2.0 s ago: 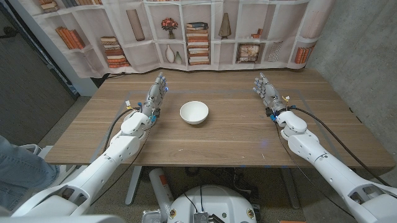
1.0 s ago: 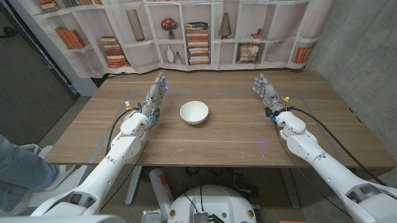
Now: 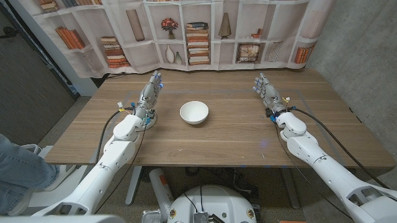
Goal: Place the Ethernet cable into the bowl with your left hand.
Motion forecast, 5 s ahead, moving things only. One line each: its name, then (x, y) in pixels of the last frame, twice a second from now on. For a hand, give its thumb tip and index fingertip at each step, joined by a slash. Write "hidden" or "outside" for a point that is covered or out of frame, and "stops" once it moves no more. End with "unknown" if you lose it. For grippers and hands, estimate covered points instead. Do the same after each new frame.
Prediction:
left robot hand: (156, 71)/(159, 74) (154, 72)/(157, 73) (151, 72)/(155, 73) (150, 73)/(153, 74) (146, 76)/(150, 75) (143, 79)/(147, 77) (141, 82)/(145, 81) (138, 85)/(142, 84) (137, 87)/(140, 85) (136, 89)/(139, 87) (135, 90)/(137, 88)

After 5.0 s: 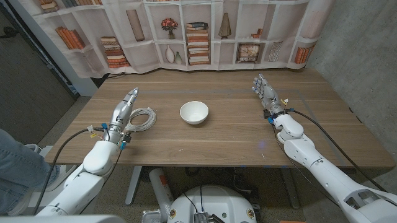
left robot hand: (135, 90)/(137, 88) (135, 92)/(135, 89) (134, 94)/(133, 90) (133, 95)/(131, 91) (134, 97)/(130, 92) (135, 98)/(130, 93) (136, 98)/(130, 93) (138, 99)/(131, 94) (140, 101)/(131, 94) (141, 103)/(131, 96) (142, 106)/(131, 98)

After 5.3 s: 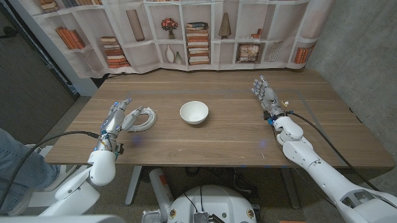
left robot hand: (142, 107)/(131, 99) (142, 109)/(131, 101) (143, 113)/(132, 103) (143, 116)/(132, 104) (144, 118)/(133, 105) (146, 120)/(133, 106) (148, 121)/(134, 109) (151, 121)/(136, 112) (152, 124)/(138, 116) (153, 126)/(140, 119) (154, 127)/(143, 119)

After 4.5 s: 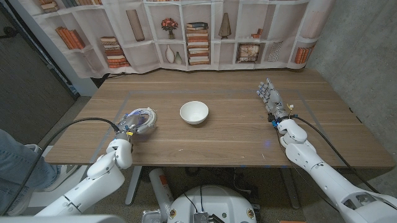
coiled white Ethernet cable: (140, 120) (141, 120) (142, 118) (144, 116) (145, 116) (145, 117) (145, 116) (145, 115) (145, 113) (145, 109) (145, 106)
left robot hand: (153, 126)/(140, 119) (154, 127)/(143, 119) (152, 125)/(144, 118) (150, 124)/(145, 116) (149, 124)/(145, 116) (149, 125)/(146, 117) (148, 124)/(146, 117) (147, 123)/(145, 115) (146, 121)/(144, 114) (146, 119)/(144, 111) (145, 116)/(143, 109)

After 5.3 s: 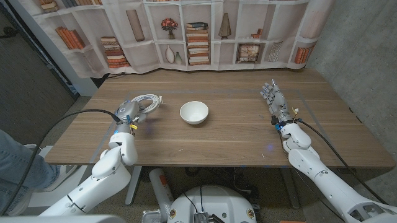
coiled white Ethernet cable: (145, 104) (147, 101) (149, 98) (154, 96) (159, 95) (166, 94) (172, 94) (178, 95) (183, 97) (188, 99) (192, 102)
left robot hand: (145, 115)/(143, 107) (146, 112)/(144, 104) (148, 109)/(146, 101) (152, 108)/(150, 100) (157, 107)/(155, 98) (163, 107)/(162, 98) (169, 107)/(169, 98) (173, 108)/(174, 100) (177, 110)/(179, 101) (181, 112)/(184, 103) (185, 115)/(188, 106)

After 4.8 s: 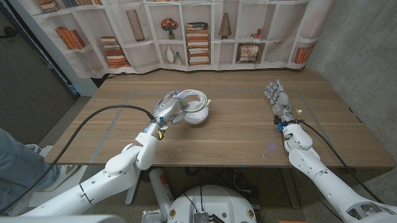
coiled white Ethernet cable: (192, 101) (194, 104) (194, 107) stops
left robot hand: (184, 113)/(187, 105) (186, 116)/(189, 108) (187, 119)/(190, 110) (187, 120)/(191, 112) (188, 122)/(191, 113) (188, 123)/(191, 114) (187, 123)/(191, 113) (188, 123)/(191, 113) stops

